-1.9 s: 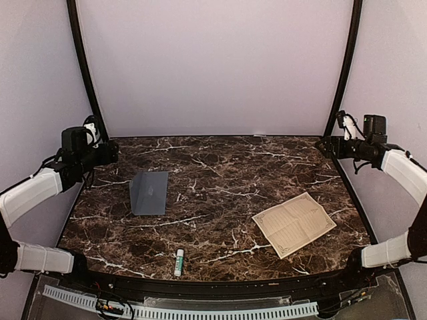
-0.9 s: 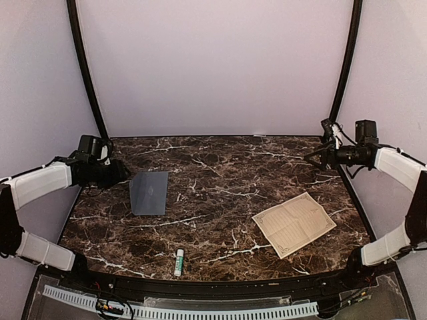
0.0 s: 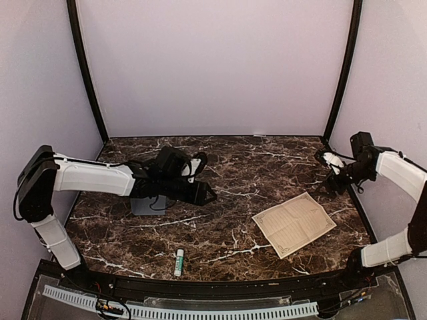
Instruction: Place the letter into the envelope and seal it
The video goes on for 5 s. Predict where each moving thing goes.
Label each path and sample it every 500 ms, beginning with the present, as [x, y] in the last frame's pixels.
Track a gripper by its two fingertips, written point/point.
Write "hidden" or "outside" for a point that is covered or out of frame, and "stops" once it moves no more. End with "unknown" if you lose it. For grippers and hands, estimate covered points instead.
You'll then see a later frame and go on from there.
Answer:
cream paper letter: [294, 225] [294, 225] [289, 222] [263, 208] [249, 211] [248, 211] [248, 211] [249, 211] [249, 211] [253, 213] [258, 216]
robot's left gripper: [205, 195]/[215, 197] [221, 210]/[230, 213] [215, 213]/[224, 215] [206, 213]/[217, 215] [203, 201]/[216, 201] [212, 178]/[225, 179] [216, 198]/[226, 198] [207, 213]/[217, 214] [210, 173]/[225, 179] [217, 192]/[230, 198] [222, 217]/[234, 222]
robot's right gripper: [316, 191]/[326, 179] [317, 213]/[324, 201] [309, 219]/[315, 206] [270, 206]/[273, 192] [266, 195]/[269, 177] [280, 205]/[284, 186] [276, 205]/[281, 187] [276, 207]/[280, 189] stops

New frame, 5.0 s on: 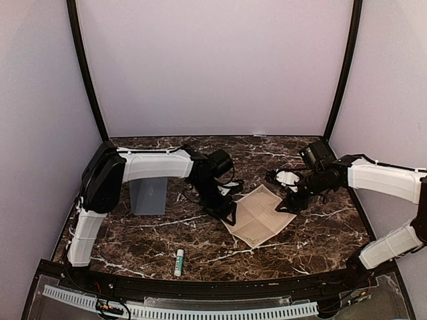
cream paper letter: [259, 217] [256, 215] [256, 215] [256, 215] [257, 215] [251, 196] [235, 148] [219, 170] [224, 178] stops
robot's left gripper: [221, 219]/[233, 224] [216, 218]/[229, 218] [223, 223]/[233, 216] [230, 224]/[236, 219] [237, 224]/[238, 223] [237, 203]/[237, 203] [213, 162]/[213, 162] [199, 164]/[199, 164] [207, 173]/[207, 173] stops
robot's right gripper: [277, 209]/[281, 192] [277, 212]/[281, 194] [277, 213]/[281, 195] [277, 214]/[281, 196] [277, 214]/[281, 196] [276, 176]/[282, 158] [288, 130]/[296, 113] [262, 149]/[267, 129] [247, 173]/[246, 151] [243, 181]/[241, 164] [242, 184]/[240, 172]

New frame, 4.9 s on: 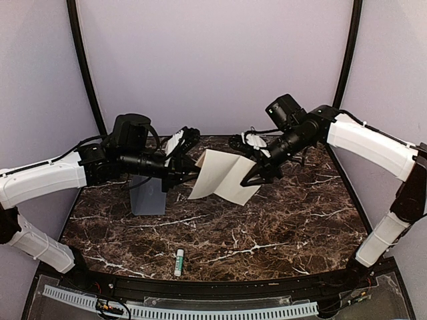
cream paper letter: [224, 176] [225, 177] [228, 179] [230, 183] [229, 187] [224, 188] [226, 185] [231, 156] [242, 142] [247, 137] [246, 148]
robot's left gripper: [206, 174]/[206, 174] [205, 172]/[205, 172] [203, 167]/[205, 175] [183, 140]/[191, 155] [211, 165]/[213, 178] [218, 179]/[217, 185] [219, 184]/[219, 184] [223, 157]/[223, 157] [241, 142]/[241, 142] [239, 135]/[239, 135] [237, 158]/[240, 160]
robot's right gripper: [242, 185]/[240, 172] [243, 180]/[242, 173] [242, 176]/[242, 176] [247, 176]/[247, 175] [237, 174]/[237, 173] [223, 177]/[223, 176] [236, 171]/[233, 160] [276, 156]/[275, 138] [266, 151]/[260, 143] [260, 143]/[259, 143] [261, 162]/[261, 162]

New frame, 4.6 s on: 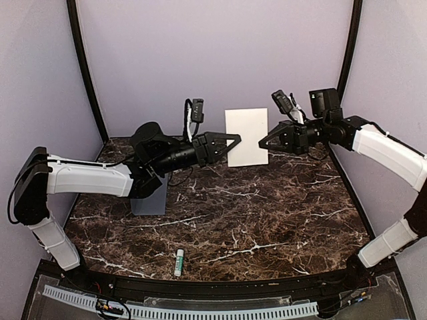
cream paper letter: [247, 137] [246, 152] [245, 167] [246, 170] [247, 169] [251, 165] [267, 163] [284, 167] stops
robot's left gripper: [239, 138]/[240, 139] [238, 164]/[239, 166] [241, 172]/[241, 172] [241, 164]/[241, 164] [243, 168]/[243, 168] [243, 166]/[243, 166] [214, 166]/[222, 168] [139, 184]/[154, 183] [118, 195]/[130, 190] [125, 196]/[133, 192] [135, 192]/[135, 192]
robot's right gripper: [260, 144]/[260, 144] [259, 172]/[258, 172] [256, 177]/[254, 175] [254, 169]/[250, 167] [252, 167]/[250, 166] [251, 170]/[251, 170] [272, 163]/[272, 163] [287, 168]/[287, 168] stops

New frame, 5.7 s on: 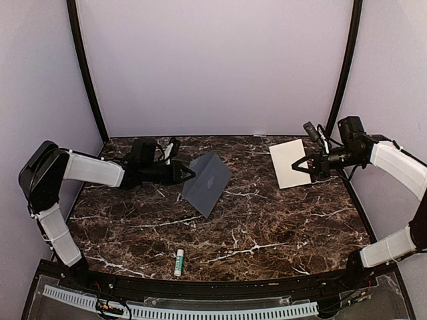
cream paper letter: [290, 163] [291, 162] [292, 161] [291, 162] [290, 164] [290, 165] [289, 161] [281, 166] [260, 192] [243, 195] [240, 199]
gray envelope: [206, 183] [220, 207] [234, 231] [236, 233] [237, 233] [237, 230] [235, 220] [229, 214] [226, 220] stops
robot's left gripper: [194, 175]/[194, 175] [227, 211]/[227, 211] [220, 215]/[226, 218] [222, 212]/[226, 214] [225, 215]/[227, 216] [229, 217]/[229, 217] [233, 193]/[233, 193] [227, 197]/[227, 197] [226, 202]/[226, 202] stops
robot's right gripper: [293, 166]/[293, 166] [294, 164]/[294, 164] [294, 164]/[294, 164] [293, 166]/[293, 166] [293, 167]/[293, 166] [293, 167]/[293, 167] [296, 162]/[296, 161] [289, 170]/[289, 170] [265, 194]/[265, 194] [243, 198]/[243, 197] [244, 200]/[243, 199]

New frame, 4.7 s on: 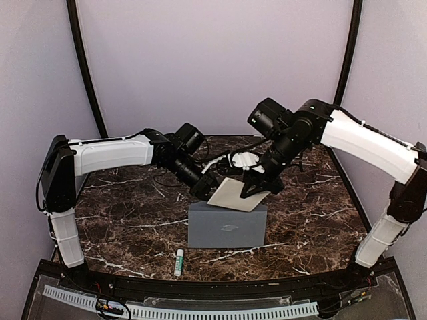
cream paper letter: [239, 195] [240, 202] [239, 207] [238, 210] [238, 210] [237, 212] [237, 215] [236, 217] [236, 217] [236, 219] [236, 222]
robot's right gripper: [242, 196]/[242, 196] [244, 203]/[244, 202] [243, 206]/[243, 206] [240, 212]/[240, 211] [241, 207]/[241, 207] [238, 211]/[238, 211] [237, 217]/[237, 217] [237, 221]/[236, 218] [238, 216]/[238, 215] [238, 219]/[237, 219] [237, 221]/[237, 220]

